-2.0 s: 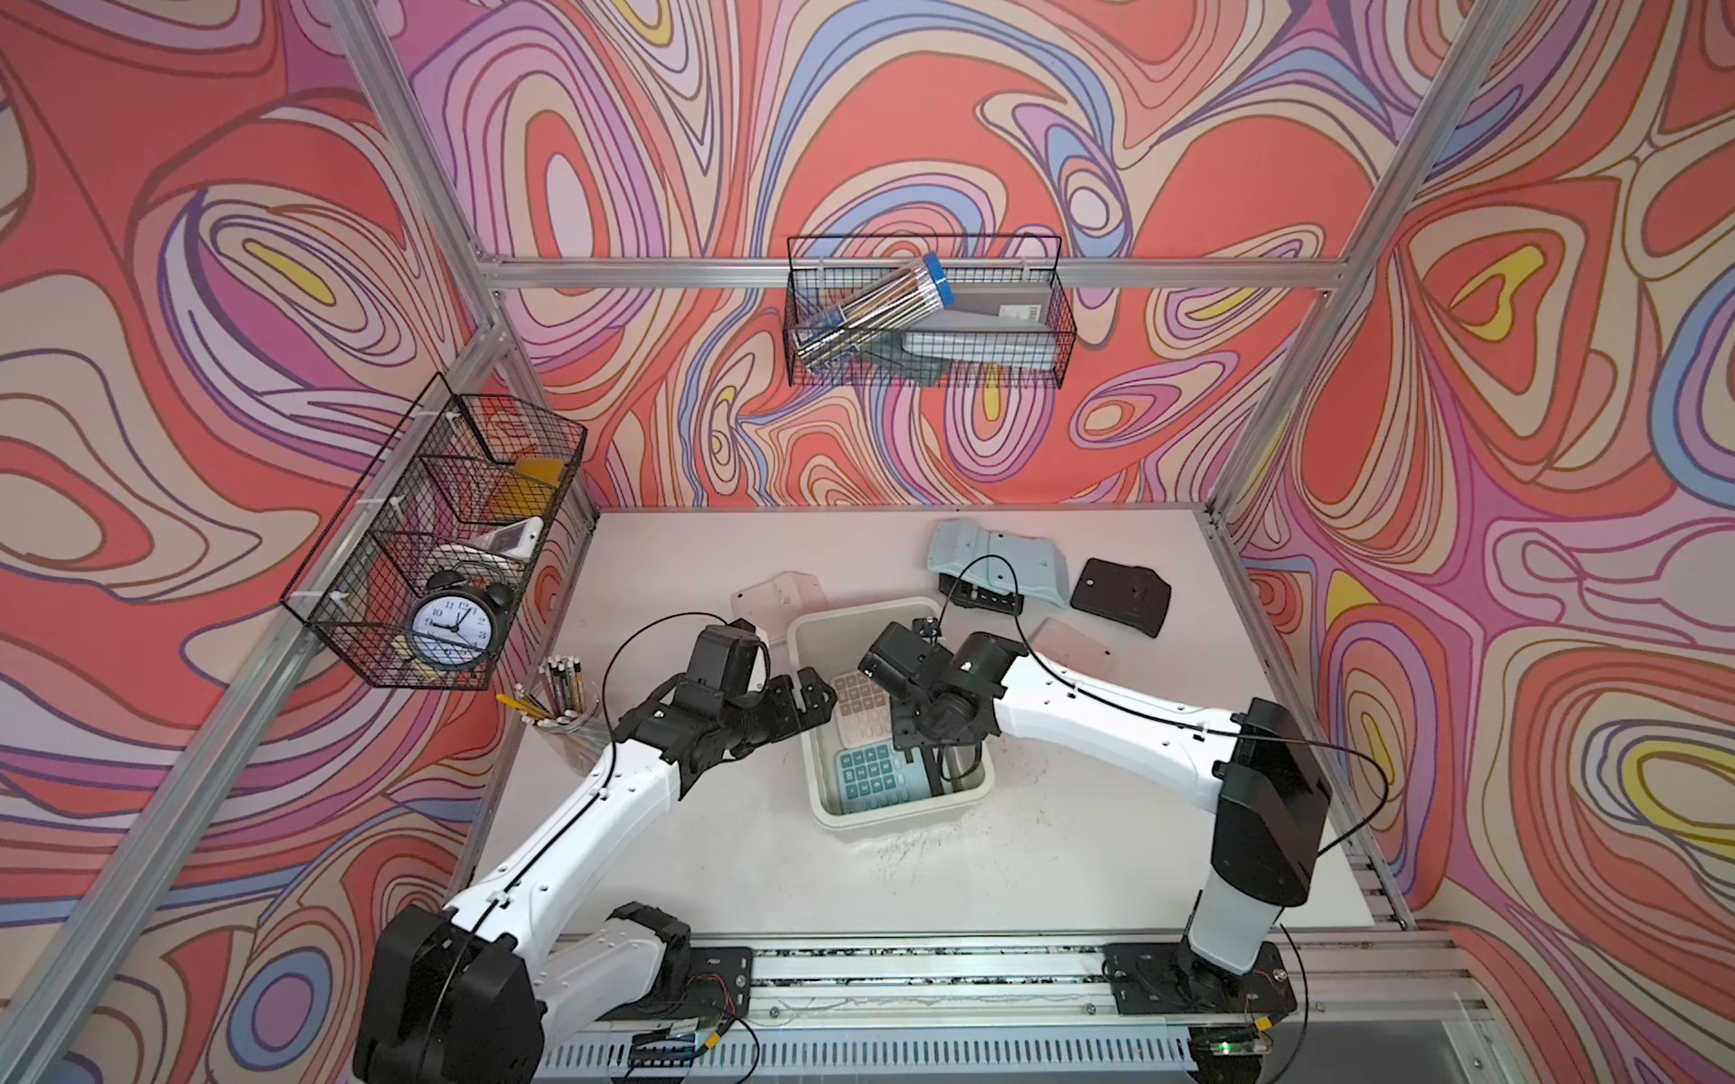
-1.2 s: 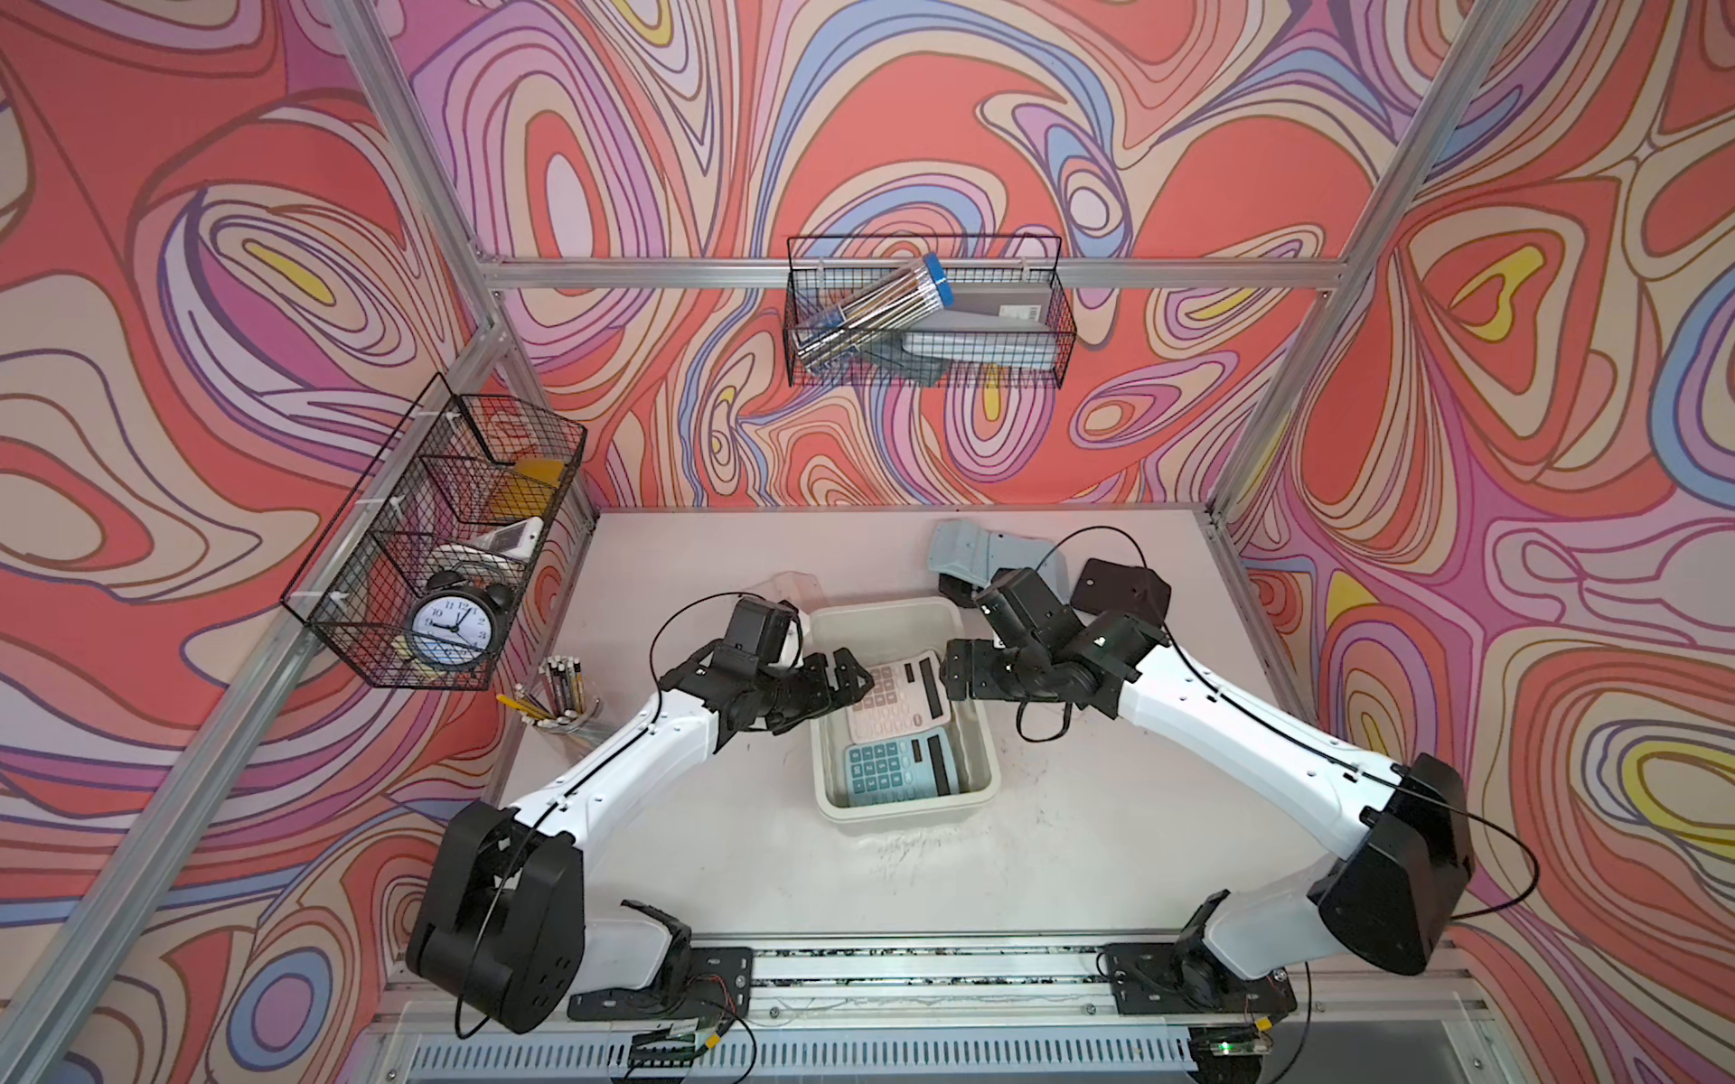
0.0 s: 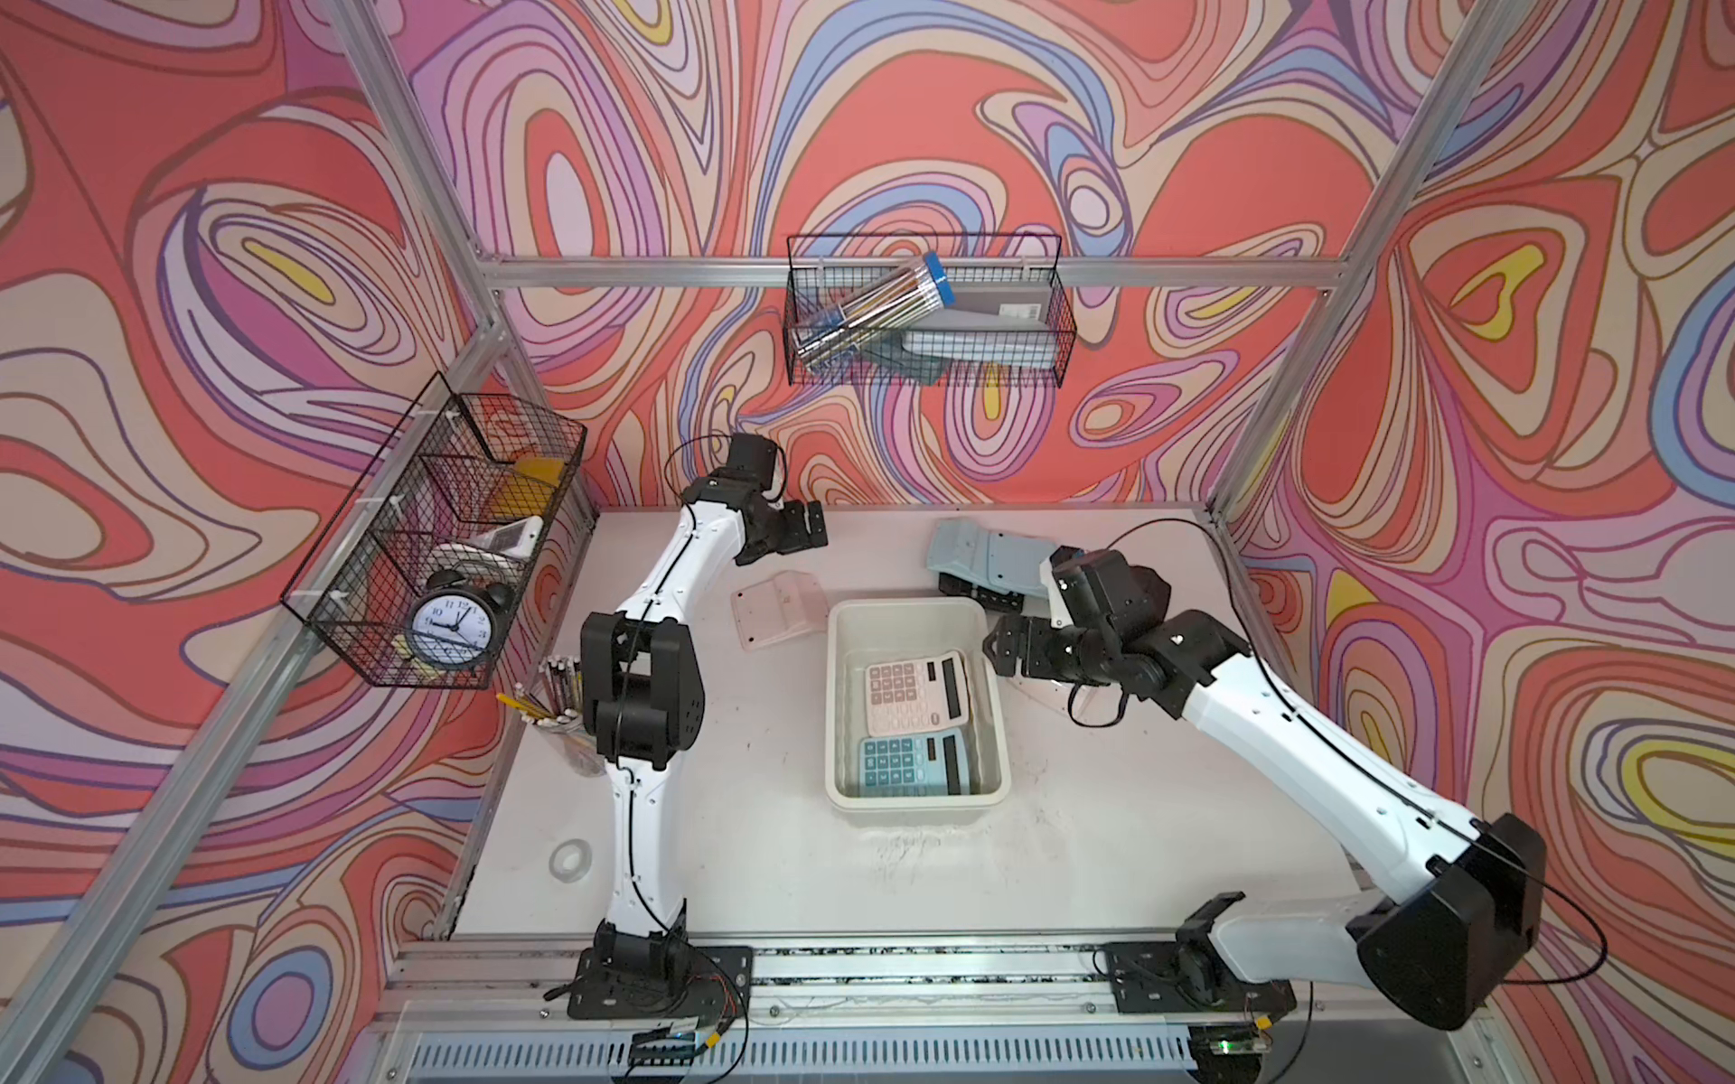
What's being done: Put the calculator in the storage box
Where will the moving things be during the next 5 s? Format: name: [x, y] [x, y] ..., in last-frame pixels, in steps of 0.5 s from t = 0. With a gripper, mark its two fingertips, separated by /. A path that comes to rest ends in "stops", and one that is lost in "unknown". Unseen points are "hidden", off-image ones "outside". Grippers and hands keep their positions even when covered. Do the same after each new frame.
pink calculator: [781, 607] [781, 607] [781, 607] [781, 607] [781, 607] [785, 629] [799, 634] [811, 639] stops
left gripper: [821, 504]/[827, 545] [815, 518]/[822, 557] [811, 531]/[820, 569] [804, 556]/[817, 593] [787, 528]/[805, 564] [786, 551]/[801, 589] [807, 579]/[794, 615] [823, 598]/[792, 633] [830, 607]/[802, 636] [827, 615]/[809, 636] [816, 602]/[803, 619]

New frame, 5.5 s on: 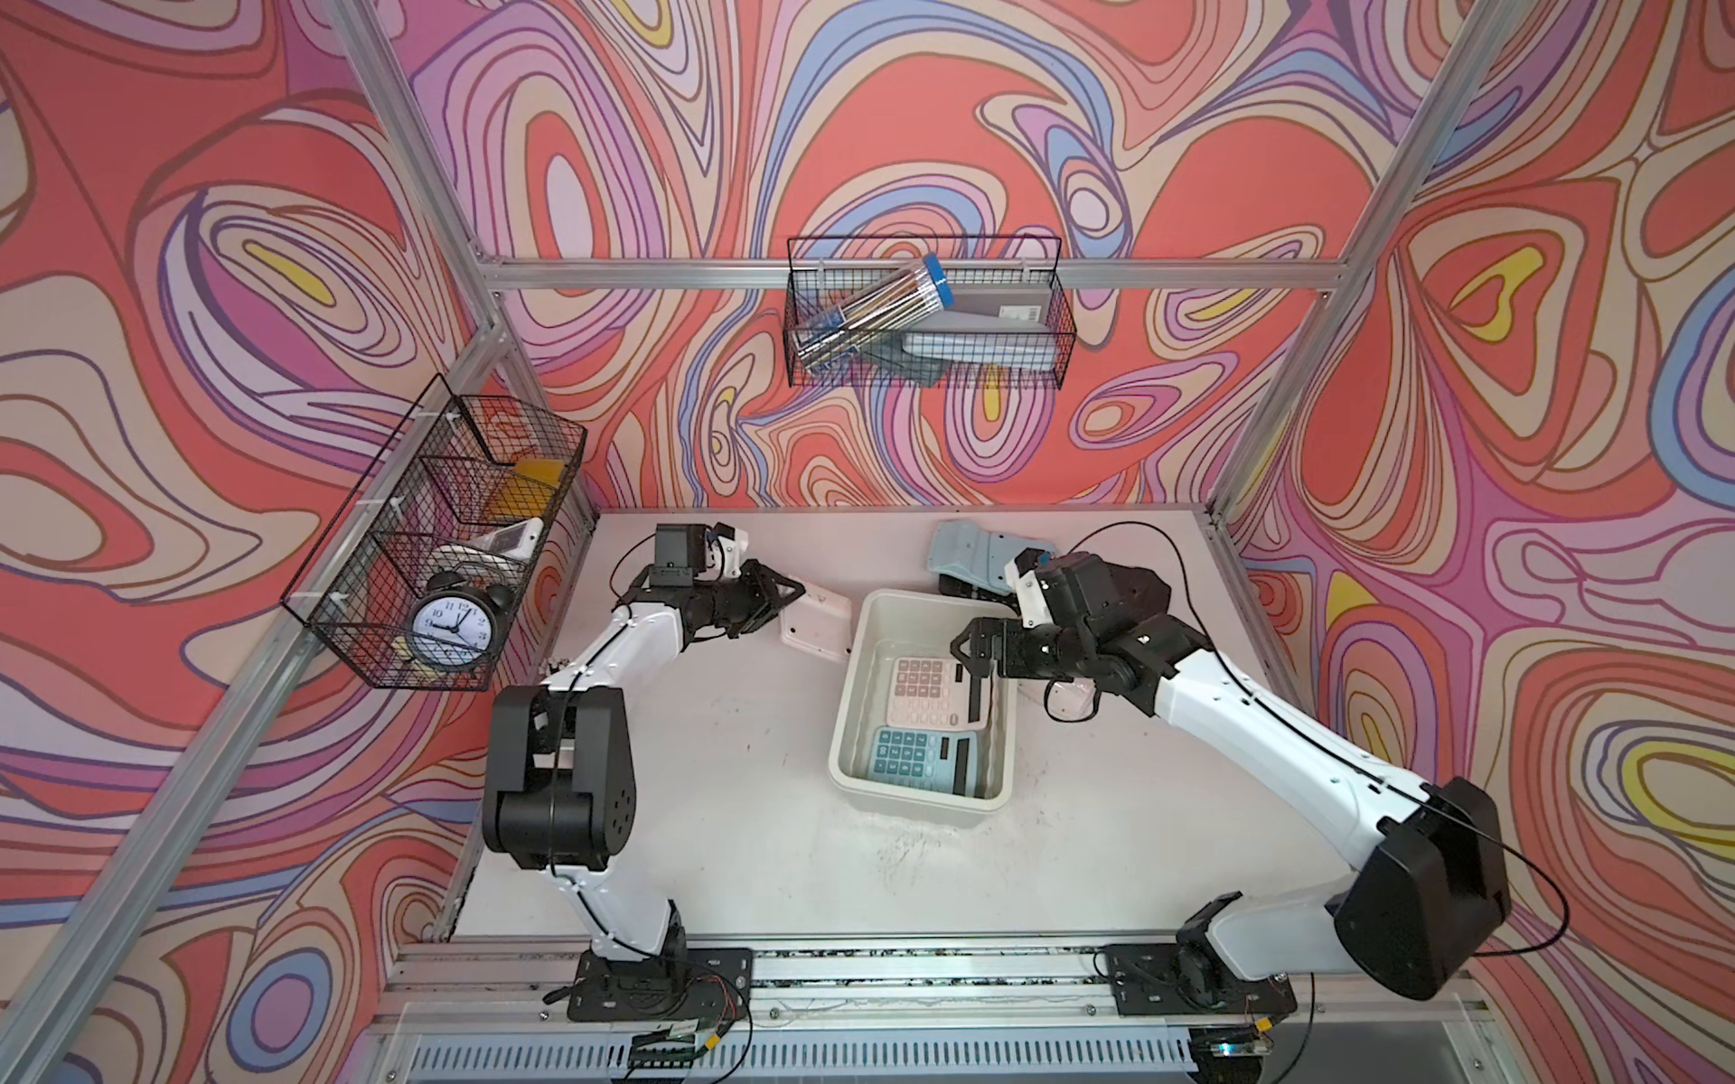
pink calculator: [819, 623] [802, 610] [821, 599] [824, 605] [827, 610] [842, 587] [900, 582] [941, 632] [941, 676] stops
left gripper: [805, 588]/[797, 602] [792, 572]/[784, 585] [808, 569]/[800, 580] [808, 572]/[801, 583] [800, 563]/[807, 579] [761, 521]/[797, 554] [766, 544]/[795, 576] [791, 581]/[821, 612] [803, 592]/[833, 625] [818, 603]/[848, 637] [832, 611]/[860, 647]
right gripper: [962, 629]/[957, 667] [870, 634]/[903, 680] [794, 680]/[821, 729] [817, 651]/[836, 680] [838, 627]/[849, 638] [864, 617]/[874, 624] [920, 614]/[929, 624] [951, 647]/[961, 660] [944, 676]/[956, 689] [930, 680]/[955, 697] [928, 674]/[970, 696]

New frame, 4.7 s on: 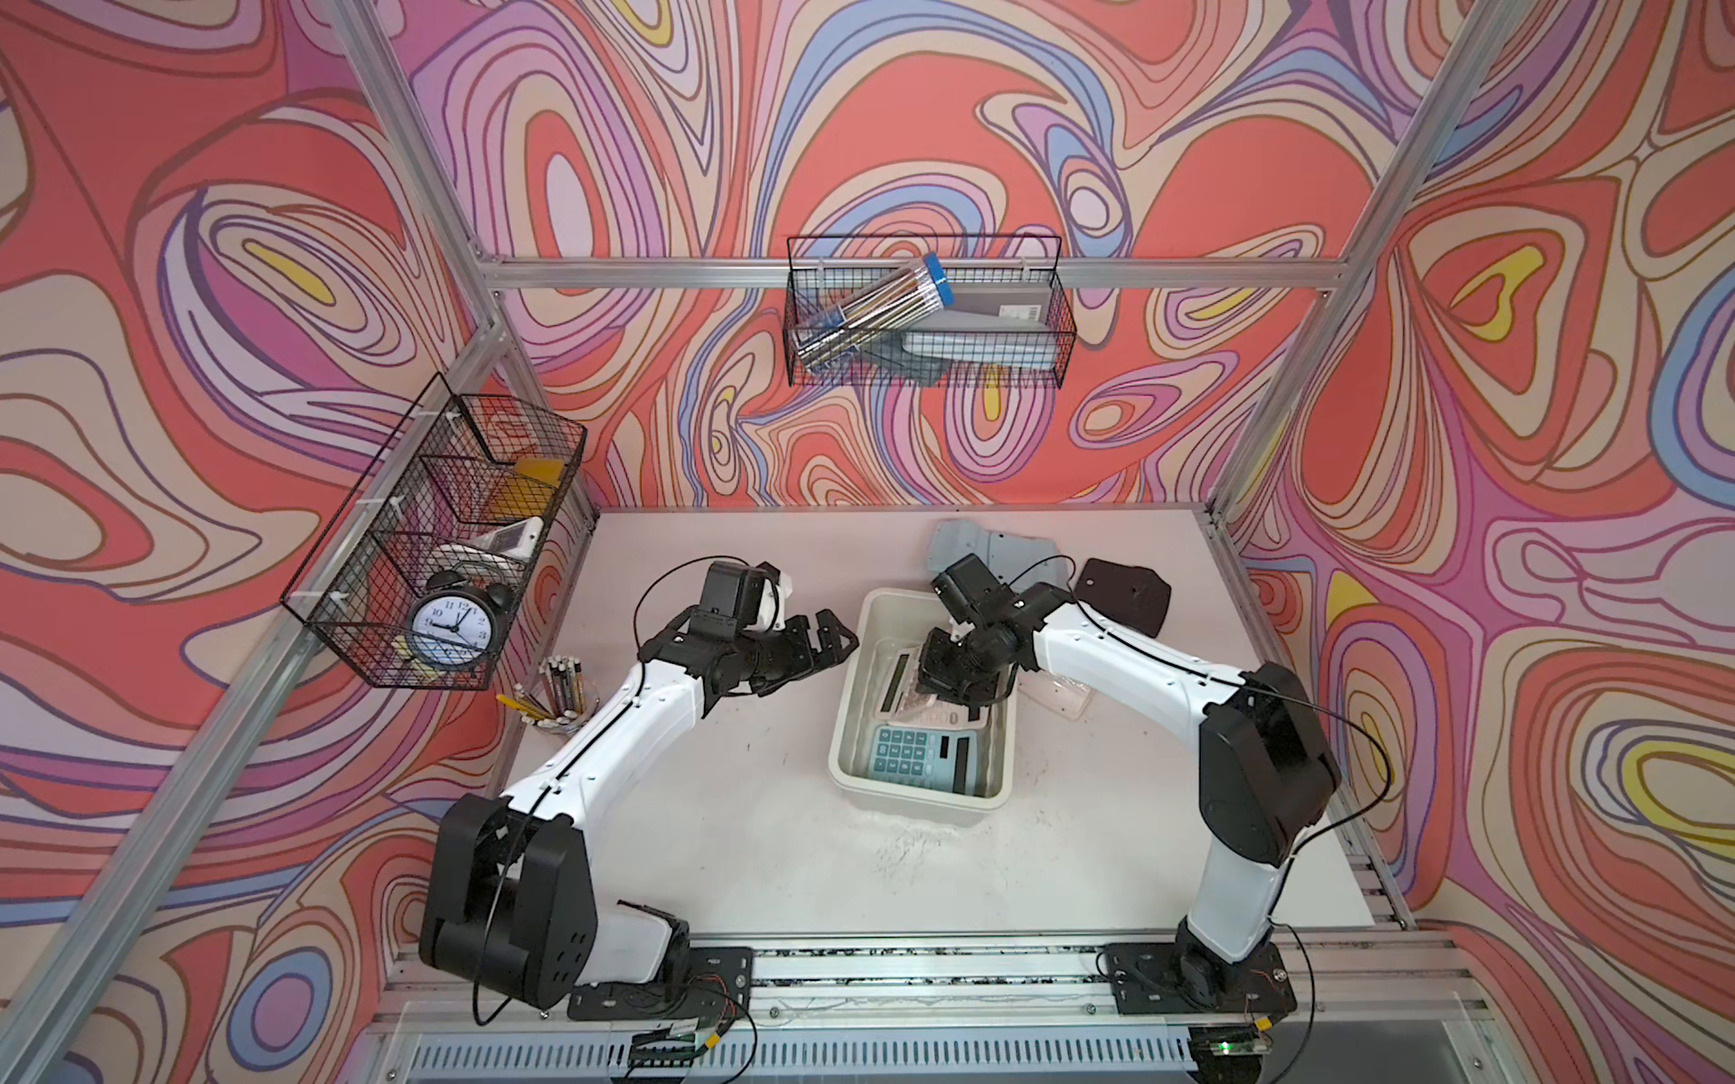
white storage box: [930, 702] [930, 696] [930, 696] [930, 696] [930, 696] [898, 696] [885, 693] [872, 690] stops
blue calculator: [924, 762] [927, 756] [927, 756] [927, 756] [927, 756] [895, 750] [886, 748] [876, 746] stops
pink calculator: [933, 686] [930, 683] [930, 683] [930, 683] [930, 683] [895, 680] [883, 679] [872, 678] stops
left gripper: [827, 610]/[857, 645] [835, 612]/[862, 648] [836, 620]/[864, 656] [830, 646]/[860, 681] [845, 696]/[872, 733] [843, 693]/[864, 732] [844, 660]/[860, 706] [845, 627]/[856, 680] [897, 576]/[904, 633] [1002, 548]/[1004, 603] [1071, 568]/[1065, 618]
right gripper: [924, 680]/[957, 699] [930, 669]/[979, 694] [948, 648]/[988, 678] [974, 607]/[967, 655] [973, 657]/[965, 701] [949, 652]/[940, 693] [993, 646]/[1002, 688] [1037, 640]/[1064, 683] [1078, 644]/[1116, 691] [1098, 659]/[1135, 710] [1100, 669]/[1133, 721]

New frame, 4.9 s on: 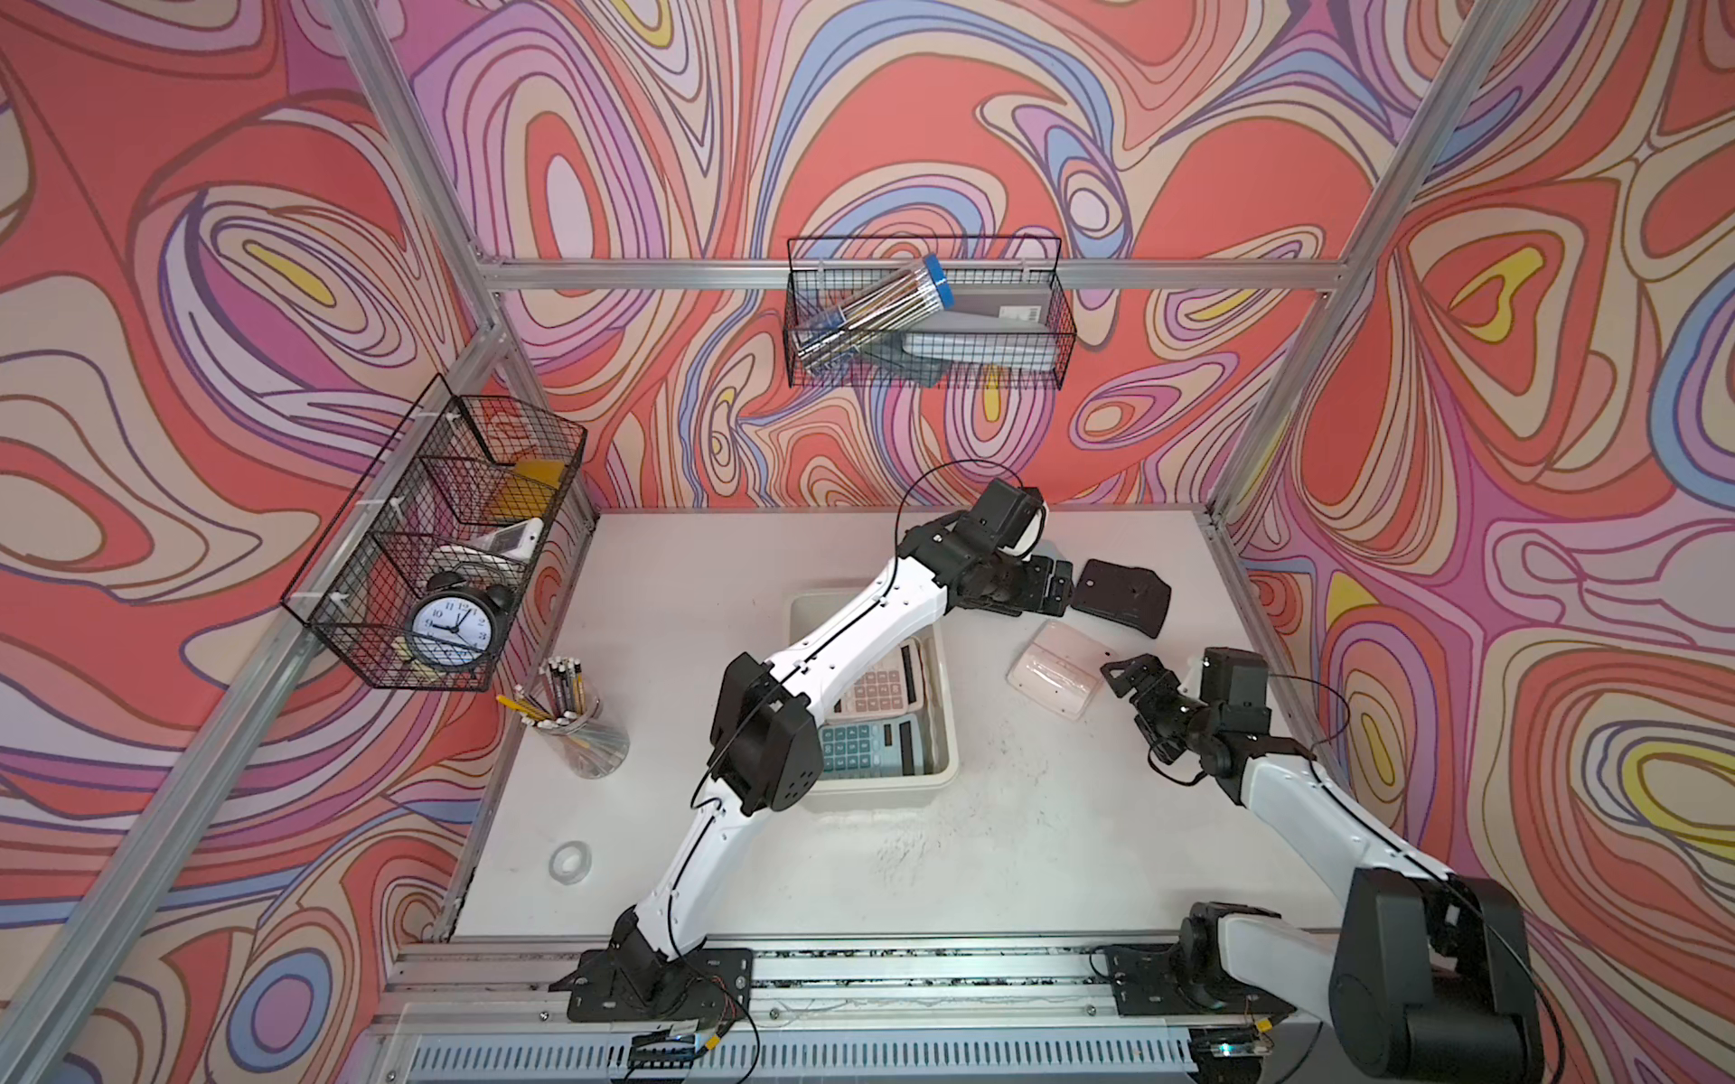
left gripper: [1071, 561]/[1065, 612] [1070, 590]/[1064, 635] [1069, 605]/[1068, 644] [1069, 609]/[1072, 645] [1075, 579]/[1076, 620] [1071, 576]/[1065, 620] [1051, 615]/[1031, 660] [1031, 654]/[996, 699] [1049, 654]/[1024, 688] [1076, 645]/[1068, 664] [1082, 650]/[1074, 669]
right gripper: [1103, 667]/[1139, 718] [1090, 673]/[1116, 723] [1084, 666]/[1103, 712] [1081, 658]/[1097, 701] [1088, 643]/[1108, 681] [1090, 633]/[1112, 668] [1085, 631]/[1105, 665] [1080, 629]/[1099, 662] [1077, 628]/[1091, 659] stops

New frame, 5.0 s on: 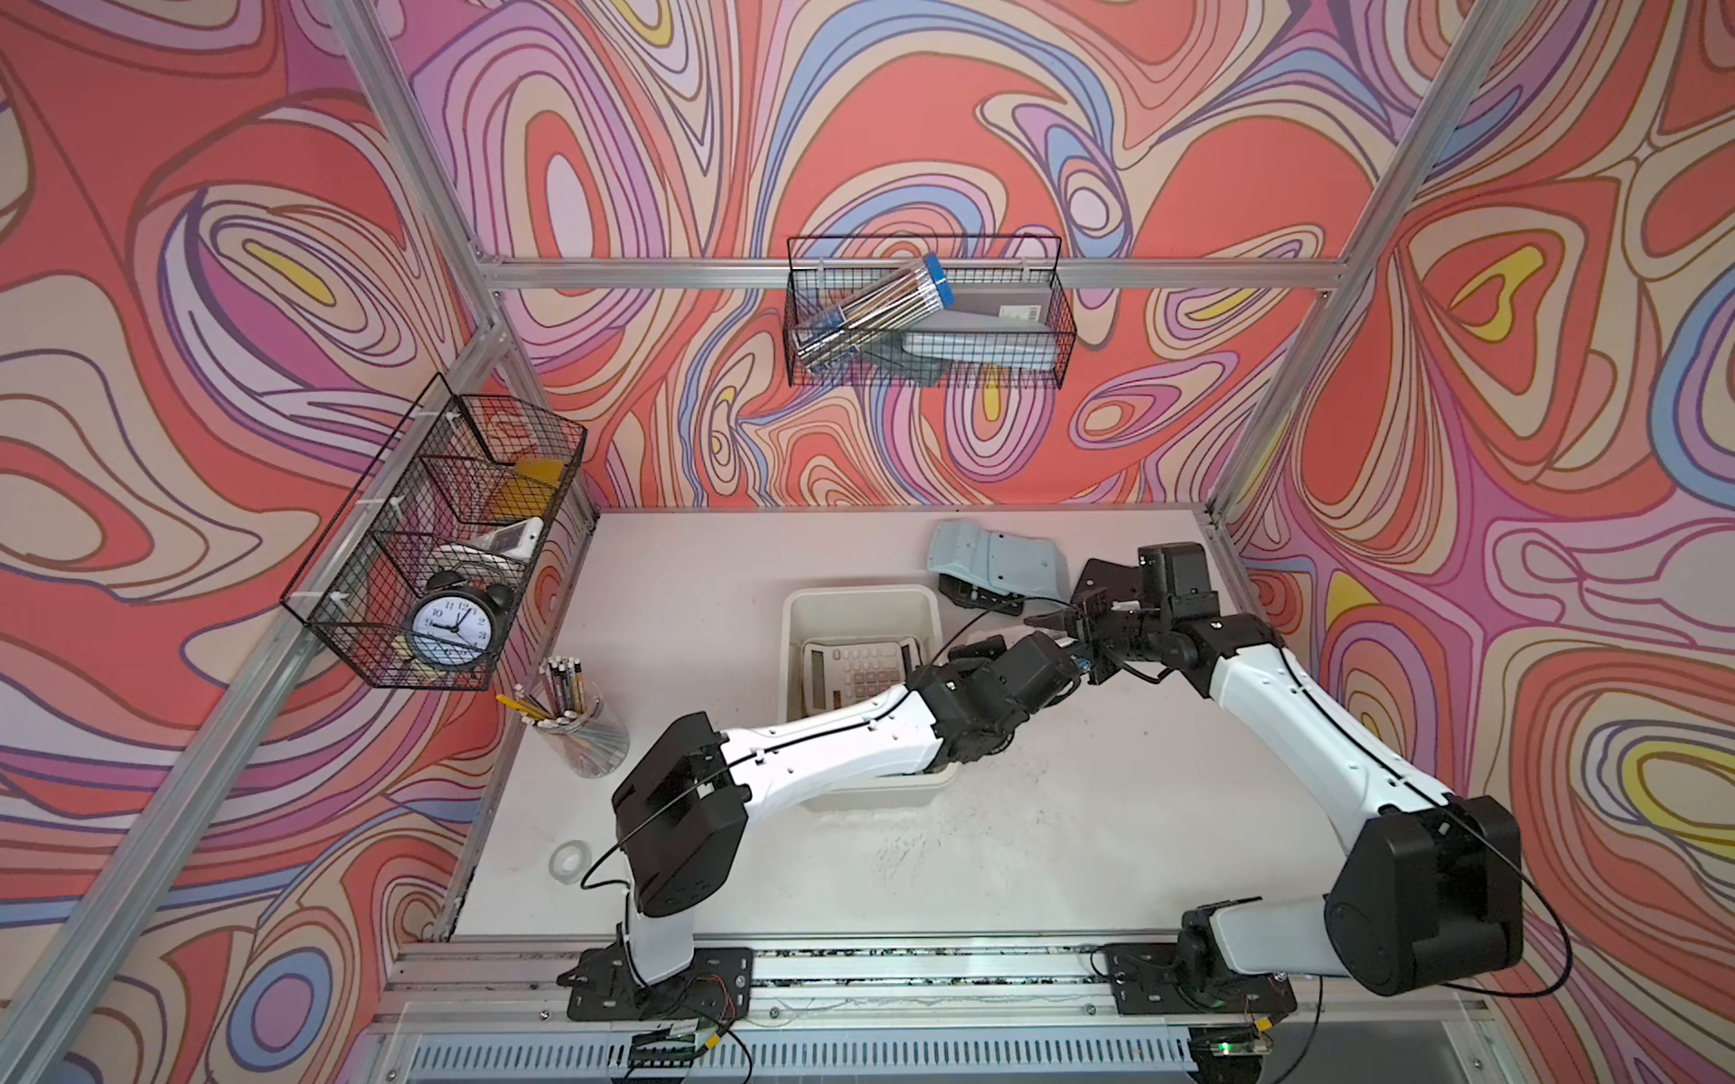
pink calculator: hidden hidden hidden [1068, 724] [984, 614] [916, 612] [859, 694] [856, 728] [855, 739] stops
left gripper: [1082, 650]/[1074, 669] [1098, 645]/[1090, 664] [1134, 575]/[1126, 594] [1055, 663]/[1044, 680] [956, 588]/[945, 607] [875, 597]/[870, 614] [819, 675]/[816, 691] [818, 710]/[815, 726] [817, 724]/[812, 740] [822, 692]/[820, 726] [835, 631]/[838, 688]
right gripper: [1068, 623]/[1082, 659] [1055, 593]/[1082, 645] [1093, 578]/[1113, 647] [1064, 562]/[1091, 620] [1066, 584]/[1096, 640] [1049, 616]/[1082, 664] [1037, 622]/[1069, 664] [1029, 629]/[1062, 667] [1025, 632]/[1057, 670] [1026, 629]/[1057, 666] [1055, 593]/[1071, 628]

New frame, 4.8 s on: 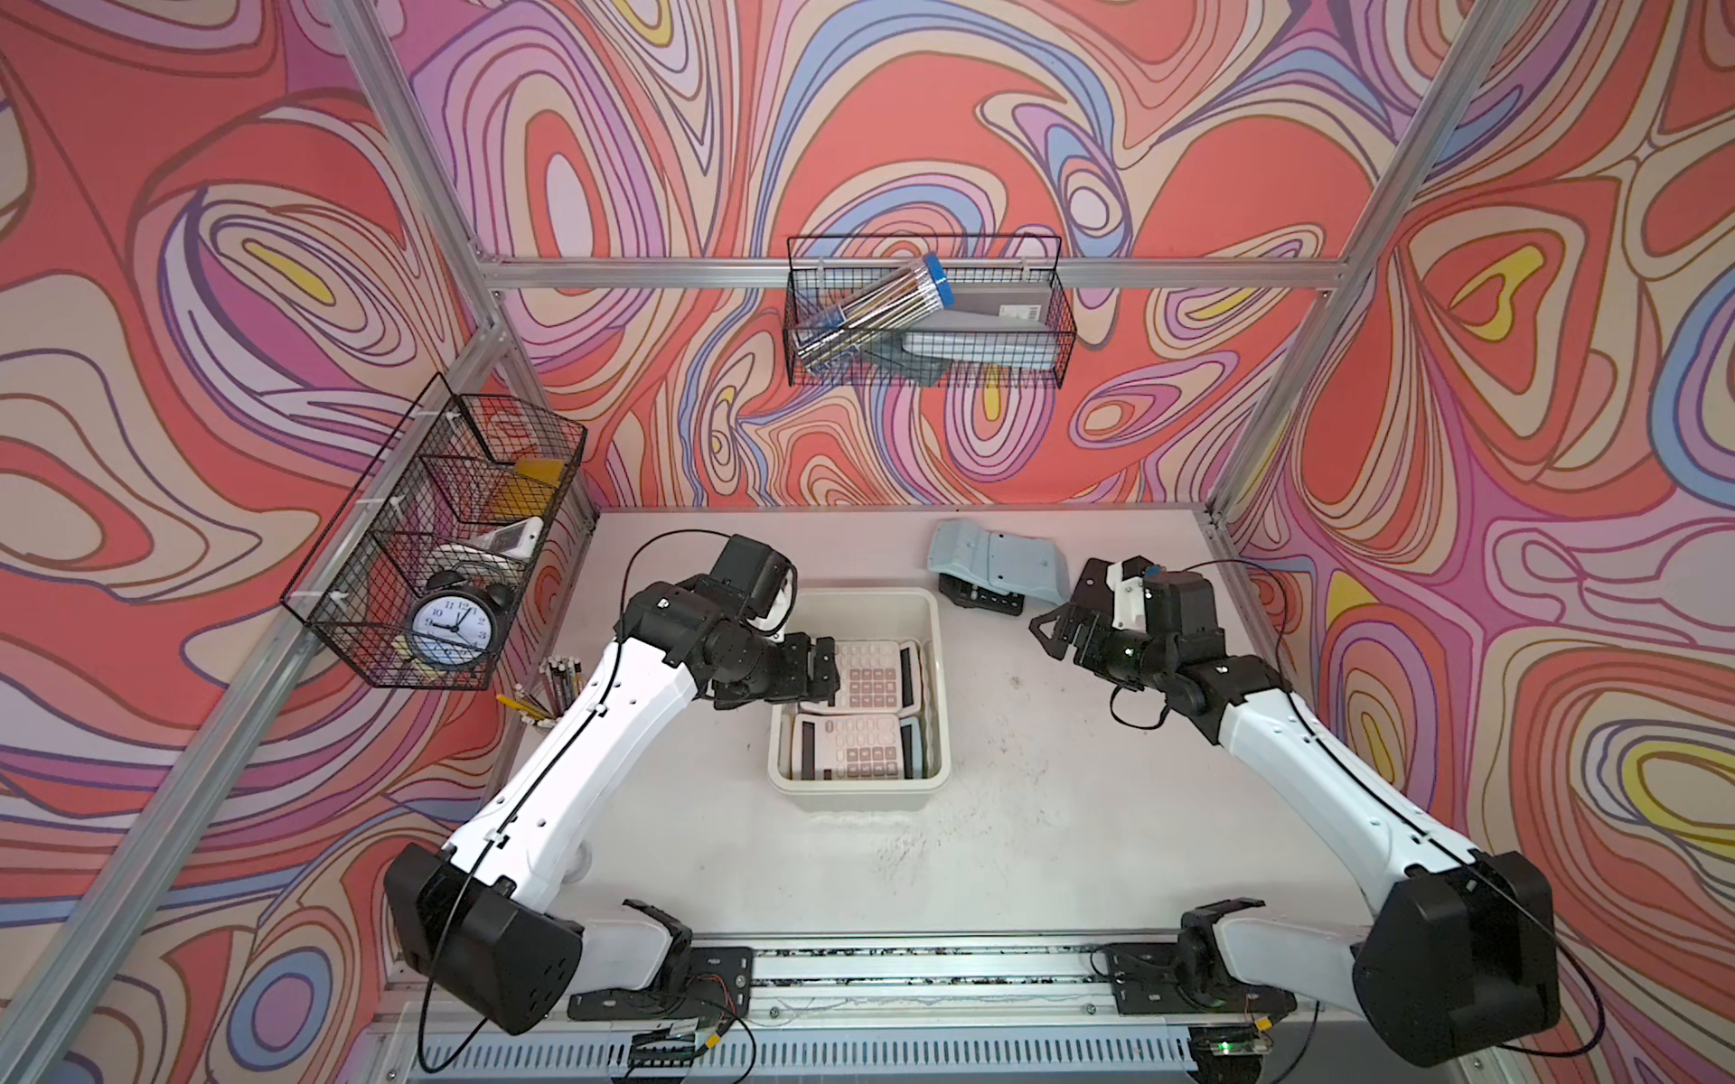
black calculator: [1120, 596] [1120, 596] [1120, 596] [1120, 602] [1111, 626] [1090, 655] stops
left gripper: [830, 640]/[832, 696] [841, 621]/[845, 678] [842, 615]/[849, 672] [839, 618]/[848, 675] [848, 619]/[855, 677] [869, 621]/[875, 681] [914, 623]/[918, 683] [996, 622]/[988, 683] [1044, 613]/[1039, 662] [1070, 609]/[1069, 649] [1058, 617]/[1053, 652]
right gripper: [1030, 623]/[1060, 659] [1084, 559]/[1084, 594] [1114, 525]/[1101, 559] [1120, 529]/[1109, 564] [1117, 567]/[1110, 605] [1108, 622]/[1111, 661] [1100, 657]/[1108, 699] [1097, 625]/[1108, 664] [1109, 619]/[1120, 661] [1117, 620]/[1128, 664] [1118, 641]/[1123, 677]

